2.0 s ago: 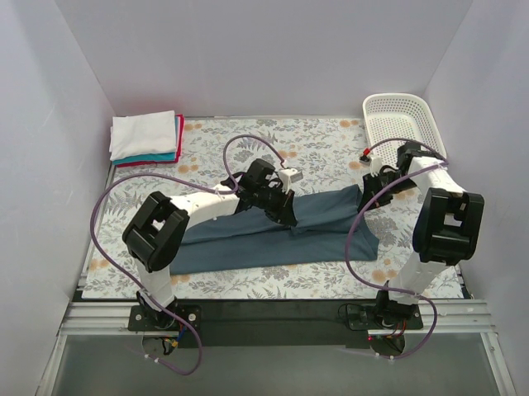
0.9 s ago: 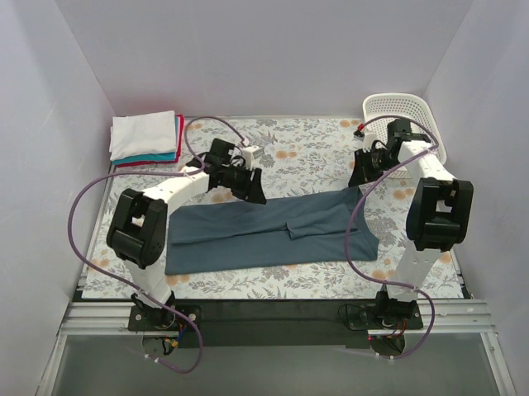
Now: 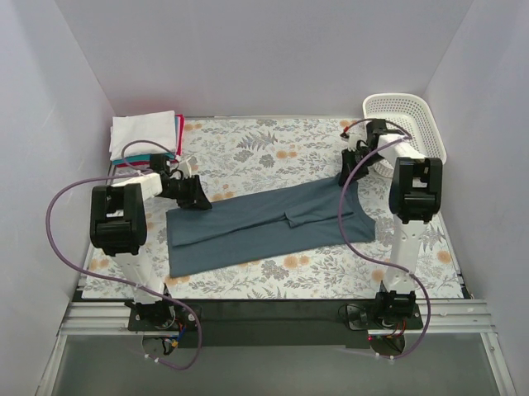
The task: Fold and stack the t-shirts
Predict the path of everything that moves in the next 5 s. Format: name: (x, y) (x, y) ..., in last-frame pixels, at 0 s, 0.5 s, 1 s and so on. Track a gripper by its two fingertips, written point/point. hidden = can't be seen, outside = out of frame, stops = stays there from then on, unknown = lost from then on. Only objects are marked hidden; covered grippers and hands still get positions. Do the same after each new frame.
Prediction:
dark blue-grey t-shirt: (272, 224) (262, 215) (262, 215) (260, 208) (270, 209) (268, 210) (277, 209) (284, 208) stops
robot's left gripper: (206, 208)/(211, 207) (186, 199)/(192, 198) (189, 203)/(191, 203) (192, 227)/(194, 228) (230, 233)/(231, 235) (234, 239)/(235, 241) (263, 253)/(263, 254) (259, 219)/(268, 244) (242, 242)/(244, 268) (244, 278)/(239, 299) (247, 276)/(243, 297)
robot's right gripper: (339, 184)/(340, 184) (321, 147)/(326, 145) (325, 195)/(327, 195) (321, 180)/(321, 180) (309, 147)/(313, 144) (306, 176)/(308, 175) (300, 156)/(303, 155) (310, 146)/(328, 131) (323, 222)/(327, 195) (321, 289)/(315, 276) (323, 293)/(318, 283)

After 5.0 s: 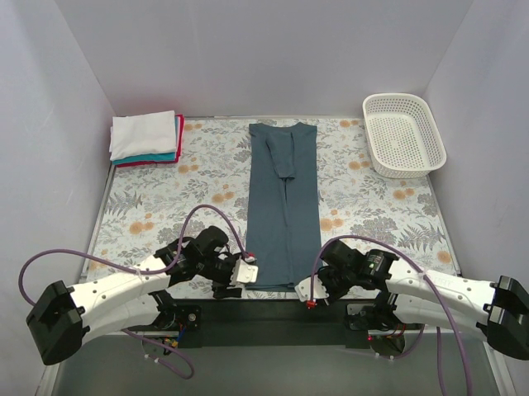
dark blue-grey t-shirt: (284, 208) (284, 208) (284, 208) (284, 206) (283, 195) (283, 185) (283, 178) stops
robot's left gripper: (246, 276)/(242, 297) (249, 278)/(245, 294) (255, 281)/(251, 292) (250, 281)/(250, 283) (252, 244)/(252, 246) (252, 204)/(252, 206) (253, 179)/(254, 181) (246, 167)/(251, 178) (254, 201)/(257, 212) (254, 219)/(255, 229) (254, 222)/(254, 224)
robot's right gripper: (323, 294)/(318, 283) (318, 287)/(316, 283) (315, 282)/(315, 282) (318, 277)/(318, 277) (318, 252)/(318, 252) (317, 208)/(317, 208) (315, 184)/(315, 184) (317, 187)/(317, 169) (312, 209)/(312, 199) (314, 231)/(314, 221) (314, 222)/(314, 222)

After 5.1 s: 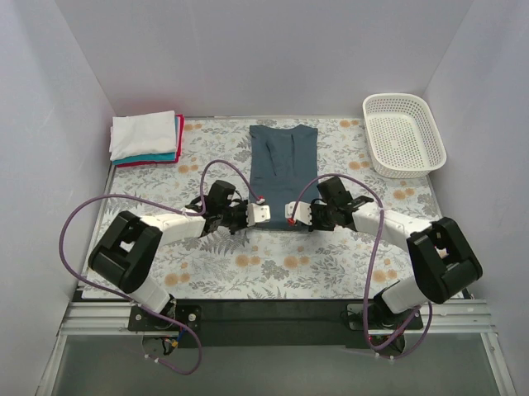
dark blue-grey t-shirt: (283, 178) (283, 199) (282, 219) (282, 212) (280, 234) (282, 269) stops
robot's left gripper: (254, 222)/(254, 224) (247, 241)/(247, 243) (246, 218)/(246, 220) (250, 182)/(251, 183) (246, 215)/(246, 217) (246, 232)/(247, 243) (276, 245)/(277, 255) (275, 247)/(275, 250) (277, 238)/(277, 249) (281, 241)/(280, 249) (280, 242)/(280, 251)
robot's right gripper: (314, 222)/(314, 222) (319, 234)/(319, 234) (322, 231)/(322, 231) (316, 192)/(316, 192) (311, 220)/(311, 220) (308, 234)/(310, 224) (288, 224)/(289, 223) (293, 245)/(294, 245) (297, 248)/(297, 248) (294, 228)/(294, 228) (290, 231)/(290, 231)

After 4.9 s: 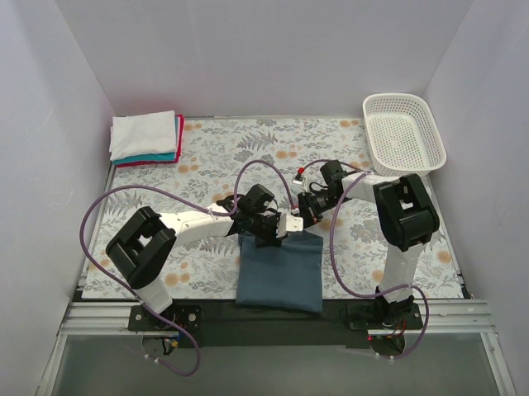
dark blue-grey t-shirt: (280, 271) (280, 271) (279, 271) (279, 259) (280, 258) (280, 257) (280, 257) (280, 257) (280, 256) (282, 246) (283, 240)
robot's left gripper: (281, 245)/(281, 247) (281, 245)/(281, 249) (282, 243)/(282, 245) (283, 219)/(283, 221) (282, 220)/(282, 222) (279, 213)/(279, 221) (249, 201)/(256, 210) (242, 219)/(250, 223) (250, 223)/(251, 223) (242, 214)/(243, 214) (244, 208)/(245, 208)
robot's right gripper: (291, 231)/(291, 231) (289, 230)/(289, 230) (283, 240)/(283, 240) (283, 244)/(283, 244) (279, 223)/(279, 223) (297, 199)/(301, 197) (315, 227)/(321, 225) (315, 230)/(321, 229) (318, 233)/(318, 233) (324, 219)/(324, 219) (323, 222)/(323, 222)

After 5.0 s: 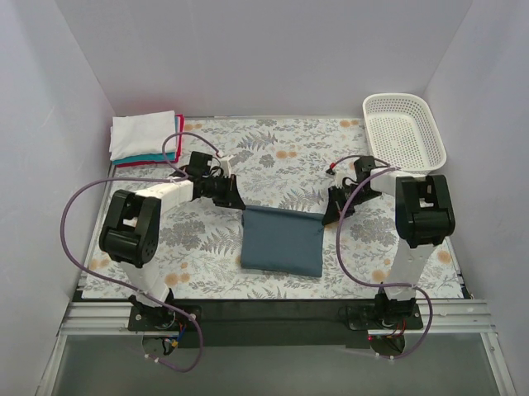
dark blue-grey t-shirt: (283, 241) (283, 232) (283, 227) (283, 227) (283, 227) (283, 226) (283, 222) (283, 219) (283, 216) stops
robot's left gripper: (244, 207)/(245, 207) (238, 197)/(244, 198) (236, 211)/(245, 210) (240, 221)/(248, 219) (242, 224)/(249, 222) (242, 221)/(243, 221) (242, 222)/(243, 222) (236, 196)/(246, 195) (258, 200)/(264, 196) (258, 190)/(263, 188) (262, 230)/(266, 226)
robot's right gripper: (324, 222)/(324, 222) (319, 199)/(325, 198) (319, 210)/(324, 210) (315, 217)/(320, 218) (316, 219)/(316, 219) (320, 216)/(320, 216) (321, 223)/(321, 223) (318, 201)/(328, 199) (303, 201)/(305, 202) (304, 185)/(306, 185) (299, 232)/(299, 232)

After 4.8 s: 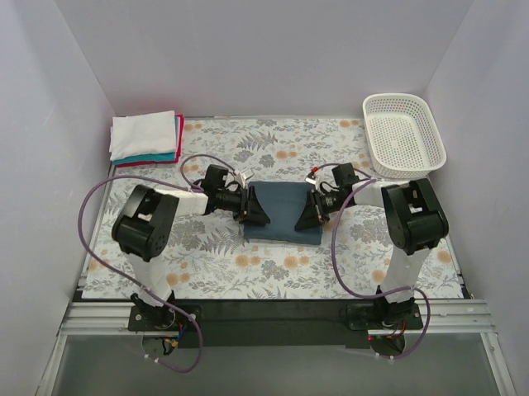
robot's left gripper: (265, 224)/(270, 221) (256, 226)/(260, 224) (266, 244)/(270, 242) (258, 233)/(262, 231) (263, 192)/(267, 189) (242, 186)/(248, 180) (181, 167)/(194, 157) (175, 200)/(188, 183) (179, 211)/(191, 194) (192, 224)/(203, 207) (224, 228)/(235, 209)
robot's right gripper: (295, 227)/(296, 227) (300, 221)/(301, 221) (286, 243)/(286, 243) (304, 229)/(304, 229) (294, 192)/(294, 192) (301, 179)/(303, 179) (250, 188)/(256, 175) (241, 243)/(243, 232) (246, 239)/(247, 235) (247, 227)/(247, 227) (245, 223)/(245, 223)

